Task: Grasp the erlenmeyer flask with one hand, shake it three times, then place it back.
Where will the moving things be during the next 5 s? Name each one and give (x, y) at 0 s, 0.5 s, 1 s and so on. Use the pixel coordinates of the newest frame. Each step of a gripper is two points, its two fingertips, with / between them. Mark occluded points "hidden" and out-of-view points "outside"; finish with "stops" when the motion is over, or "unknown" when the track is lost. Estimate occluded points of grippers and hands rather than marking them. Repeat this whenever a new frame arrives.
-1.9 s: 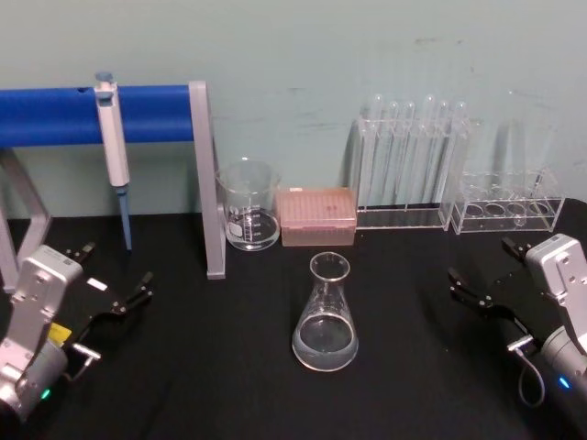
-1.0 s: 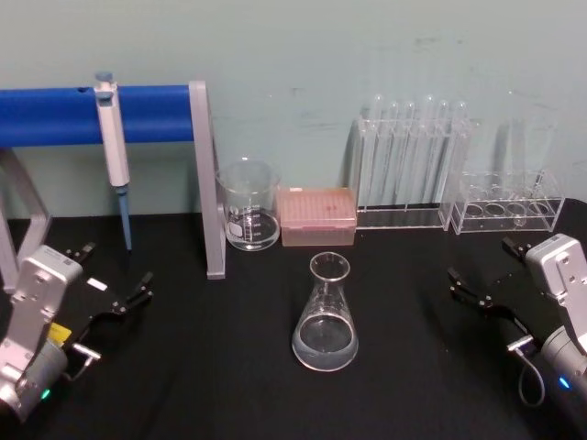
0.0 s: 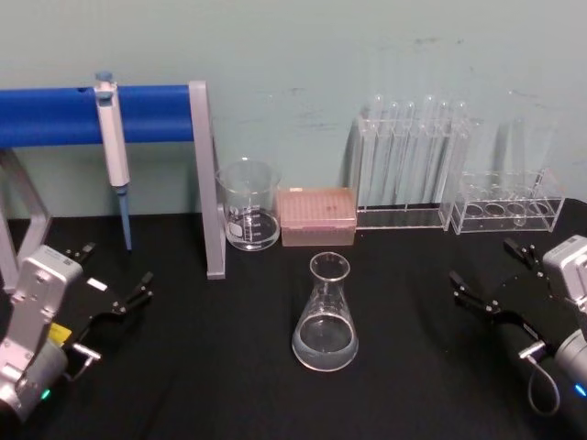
robot's right gripper: (456, 277)/(507, 244) (449, 292)/(500, 255) (427, 302)/(474, 264) (402, 303)/(445, 262) (374, 306)/(413, 261) (360, 302)/(396, 258) (349, 301)/(384, 258) (338, 299)/(371, 257) (326, 299)/(358, 257) (316, 299)/(347, 258) (309, 296)/(339, 256)

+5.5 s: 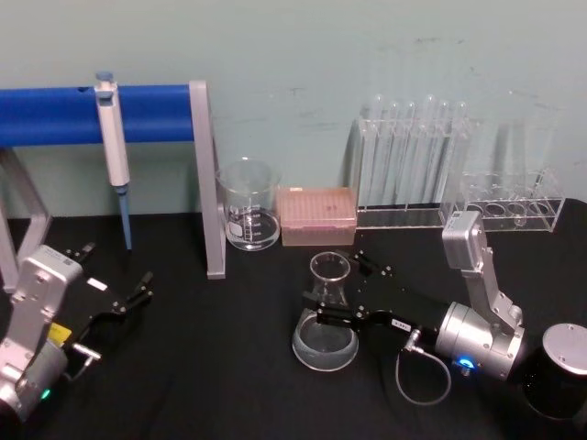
glass erlenmeyer flask: (326, 314) (326, 314) (326, 314) (326, 313) (327, 307) (327, 293) (327, 280) (334, 269) (337, 270) (305, 289) (280, 301)
robot's right gripper: (306, 296)/(336, 256) (306, 295)/(337, 255) (309, 290)/(333, 259) (314, 283)/(328, 265) (314, 283)/(328, 265) (313, 282)/(327, 264) (318, 245)/(334, 227) (329, 228)/(348, 211) (333, 232)/(351, 215) (293, 254)/(310, 233) (259, 276)/(274, 252)

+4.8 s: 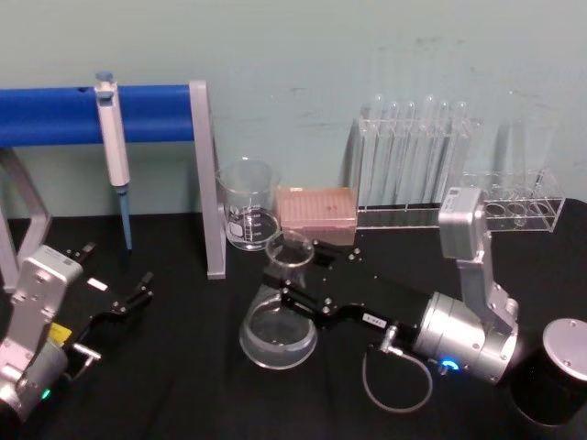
glass erlenmeyer flask: (280, 302) (280, 299) (344, 267) (418, 249) (435, 245) (384, 252) (316, 272) (275, 292) (303, 274) (382, 254) (441, 249)
robot's right gripper: (264, 273)/(280, 249) (272, 262)/(289, 240) (344, 224)/(366, 208) (428, 210)/(454, 198) (438, 206)/(464, 195) (370, 214)/(393, 199) (288, 245)/(307, 224) (256, 263)/(274, 240) (292, 239)/(312, 220) (385, 215)/(409, 201) (445, 210)/(471, 199)

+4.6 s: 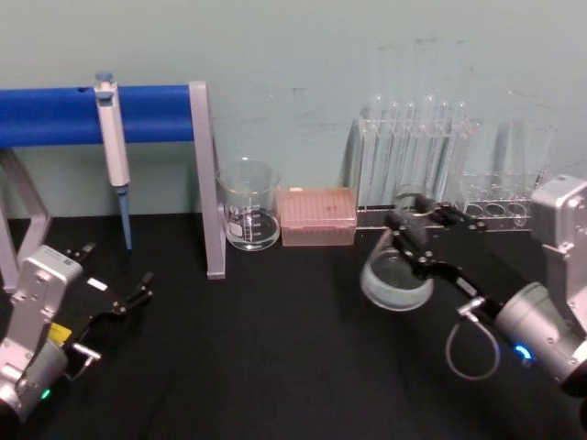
glass erlenmeyer flask: (399, 251) (451, 248) (449, 248) (427, 247) (384, 251) (337, 261) (317, 267) (315, 272) (314, 284) (311, 298) (307, 307)
robot's right gripper: (399, 213)/(424, 200) (448, 210)/(475, 199) (447, 211)/(473, 200) (421, 209)/(446, 196) (373, 216)/(395, 200) (323, 229)/(342, 210) (305, 236)/(323, 216) (305, 241)/(322, 221) (302, 254)/(318, 234) (297, 269)/(312, 249) (293, 277)/(308, 258)

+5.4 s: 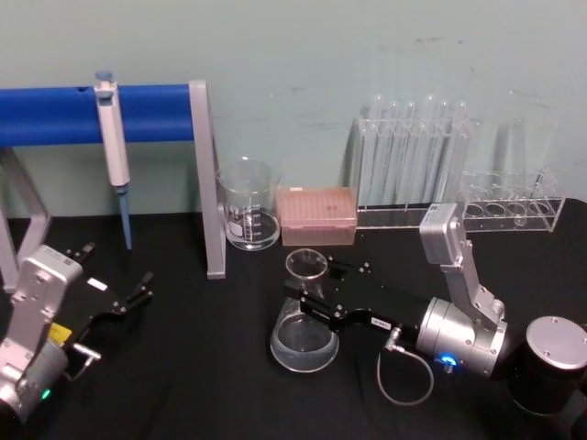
glass erlenmeyer flask: (305, 313) (302, 321) (301, 327) stops
robot's right gripper: (289, 284)/(303, 264) (286, 292)/(300, 272) (286, 298)/(299, 278) (286, 300)/(299, 280) (285, 301)/(299, 281) (286, 301)/(299, 281) (285, 307)/(301, 282) (279, 316)/(308, 272) (279, 314)/(308, 271) (279, 315)/(308, 271) (285, 319)/(314, 274)

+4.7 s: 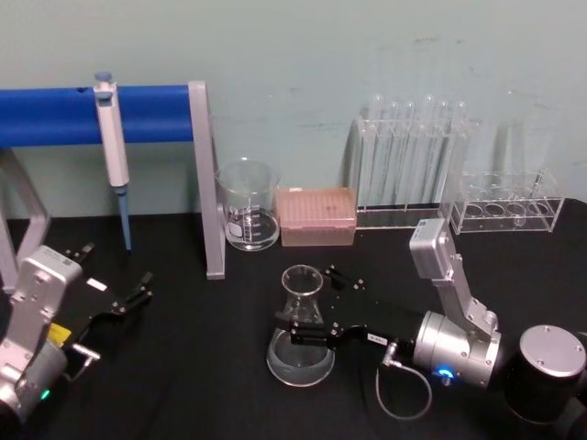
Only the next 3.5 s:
robot's right gripper: (279, 317)/(308, 272) (292, 320)/(322, 275) (317, 321)/(348, 278) (357, 300)/(393, 264) (379, 274)/(422, 245) (390, 255)/(436, 234) (380, 257)/(426, 237) (374, 258)/(419, 238)

